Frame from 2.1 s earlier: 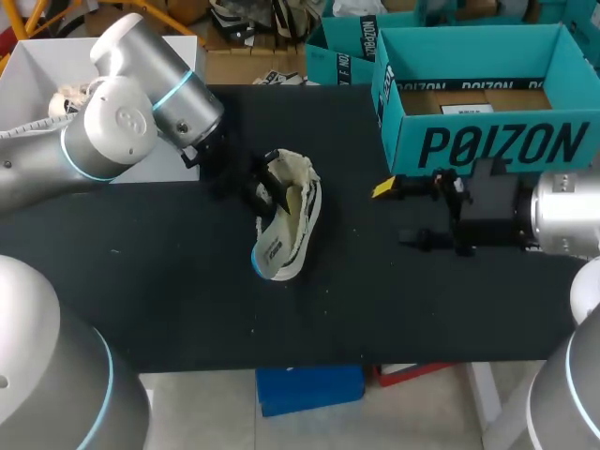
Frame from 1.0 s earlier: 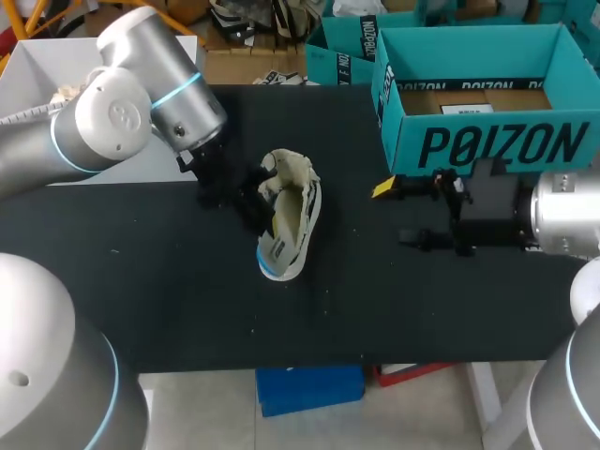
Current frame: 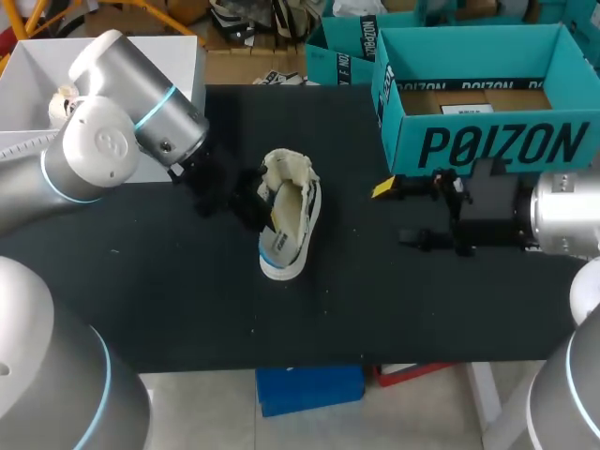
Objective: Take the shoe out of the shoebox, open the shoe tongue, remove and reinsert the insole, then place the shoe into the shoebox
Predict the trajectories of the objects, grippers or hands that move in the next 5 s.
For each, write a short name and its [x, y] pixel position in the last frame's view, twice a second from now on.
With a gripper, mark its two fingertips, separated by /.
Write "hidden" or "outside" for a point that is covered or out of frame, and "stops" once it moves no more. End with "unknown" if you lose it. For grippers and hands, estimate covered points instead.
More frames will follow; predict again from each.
robot's left gripper: [277, 230]/[275, 231] [279, 225]/[277, 226] [287, 222]/[285, 223] [282, 228]/[280, 230] [282, 230]/[280, 232] [282, 225]/[281, 227] [281, 222]/[280, 224] [281, 222]/[279, 223] [294, 217]/[280, 231] [291, 239]/[288, 242] [290, 238]/[287, 240]

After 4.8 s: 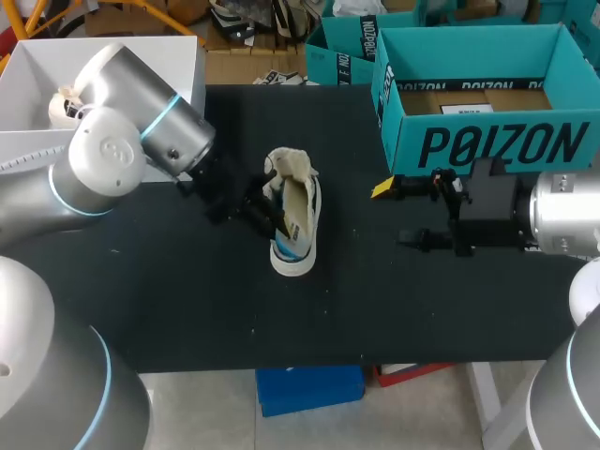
robot's left gripper: [291, 236]/[288, 238] [289, 235]/[286, 238] [288, 229]/[285, 231] [292, 223]/[283, 231] [288, 213]/[267, 230] [279, 207]/[262, 214] [281, 208]/[266, 211] [278, 208]/[277, 208] [270, 205]/[269, 205] [291, 203]/[269, 211] [290, 214]/[264, 230]
robot's right gripper: [374, 195]/[393, 234] [374, 195]/[393, 234] [374, 195]/[393, 234] [374, 195]/[393, 234] [377, 182]/[396, 222] stops

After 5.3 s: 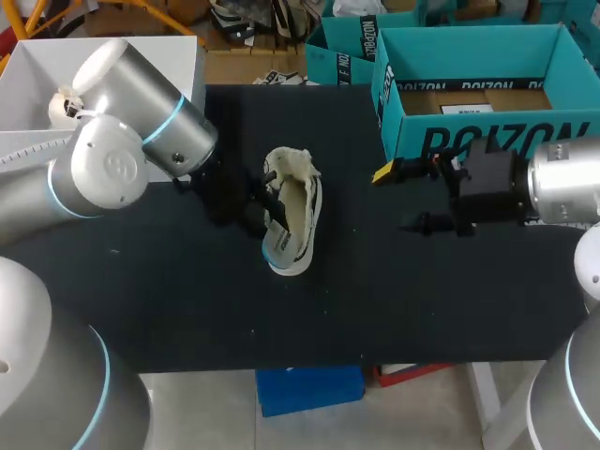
robot's left gripper: [290, 229]/[276, 238] [294, 228]/[291, 231] [291, 226]/[288, 229] [295, 238]/[286, 247] [290, 214]/[275, 224] [291, 220]/[277, 227] [289, 211]/[269, 220] [286, 218]/[274, 223] [289, 219]/[287, 220] [281, 226]/[280, 227] [281, 230]/[280, 231]

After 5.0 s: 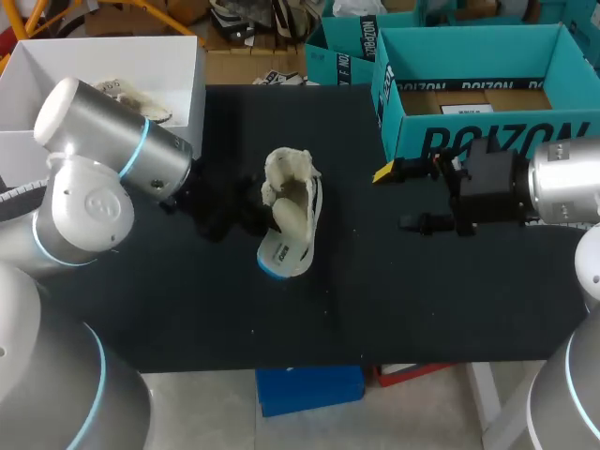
beige insole with blue edge: [286, 231] [284, 228] [288, 223] [290, 221] [290, 220] [291, 217] [290, 214] [290, 210] [293, 212] stops
robot's left gripper: [281, 230]/[280, 231] [279, 225]/[278, 226] [281, 218]/[280, 219] [293, 213]/[282, 222] [291, 222]/[280, 231] [285, 225]/[283, 227] [284, 220]/[282, 221] [289, 213]/[287, 215] [299, 211]/[283, 225] [294, 226]/[290, 229] [290, 222]/[288, 224]

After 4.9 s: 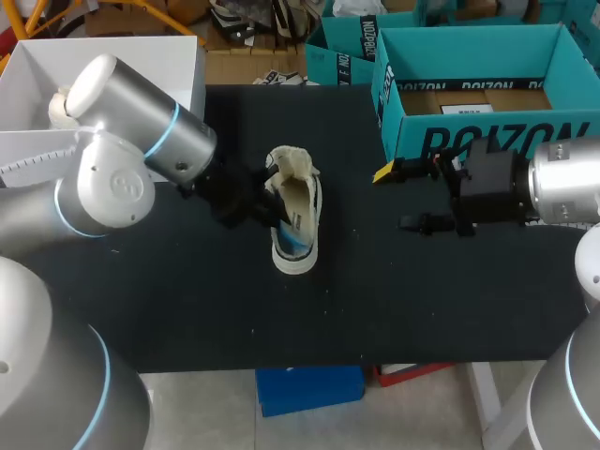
robot's left gripper: [291, 223]/[289, 224] [292, 220]/[290, 222] [293, 218]/[291, 220] [304, 202]/[284, 217] [281, 209]/[275, 212] [285, 222]/[285, 222] [293, 231]/[293, 231] [295, 239]/[295, 239] [297, 243]/[297, 243] [289, 232]/[289, 232] [287, 241]/[287, 241]

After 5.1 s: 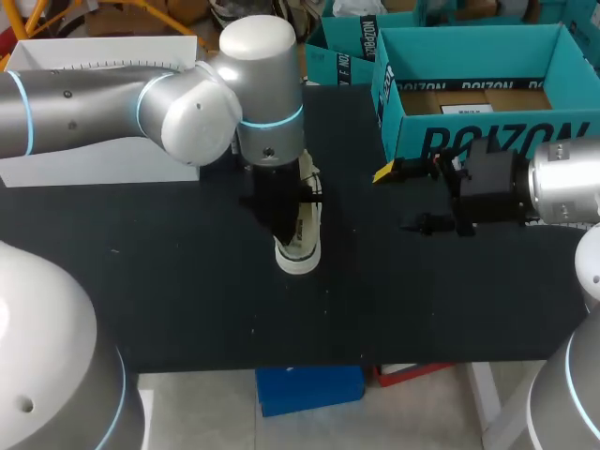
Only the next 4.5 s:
robot's left gripper: [288, 243]/[288, 243] [292, 245]/[292, 245] [299, 221]/[299, 221] [273, 189]/[273, 189] [253, 158]/[253, 158] [273, 131]/[273, 131] [309, 142]/[309, 142] [295, 171]/[295, 171] [300, 186]/[300, 186] [296, 153]/[296, 153]

